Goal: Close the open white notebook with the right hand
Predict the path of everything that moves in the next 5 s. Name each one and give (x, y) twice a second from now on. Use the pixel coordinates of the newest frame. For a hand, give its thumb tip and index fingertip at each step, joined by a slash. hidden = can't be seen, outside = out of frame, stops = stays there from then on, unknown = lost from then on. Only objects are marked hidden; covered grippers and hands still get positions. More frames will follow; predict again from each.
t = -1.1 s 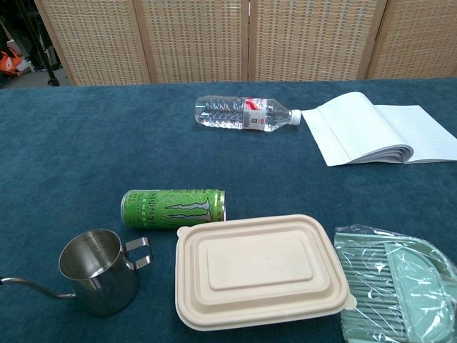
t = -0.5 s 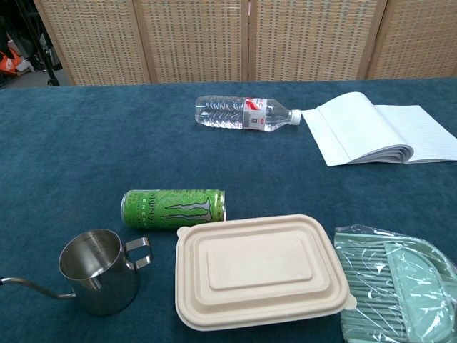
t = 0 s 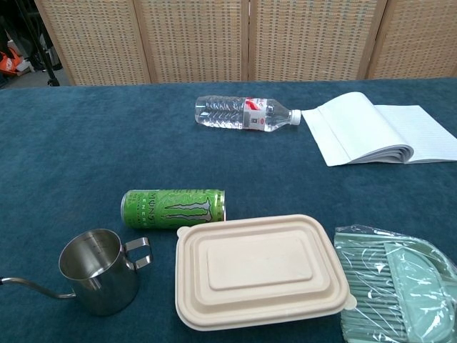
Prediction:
white notebook with yellow spine: (383, 133) (383, 133) (383, 133) (383, 133) (383, 133) (383, 133) (383, 133) (383, 133) (383, 133) (386, 128) (394, 120)
right robot hand: outside (456, 170)/(444, 94) (431, 174)/(414, 98) (388, 181)/(370, 110) (366, 174)/(352, 109) (363, 166)/(353, 105) (365, 163)/(356, 105) (362, 165)/(354, 108) (360, 165)/(353, 109) (364, 156)/(361, 103) (374, 140)/(378, 91)

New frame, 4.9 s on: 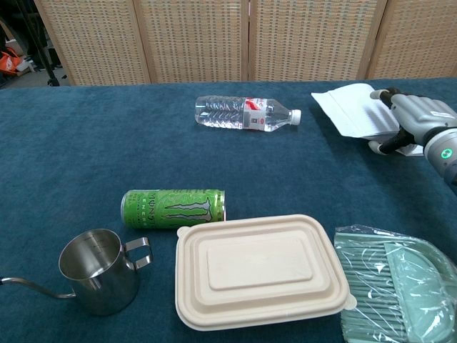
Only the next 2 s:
white notebook with yellow spine: (391, 121) (406, 116) (414, 107) (420, 121) (421, 124)
right robot hand: (371, 144)/(372, 95) (388, 125)/(401, 74) (416, 93)/(441, 36) (435, 92)/(454, 45) outside

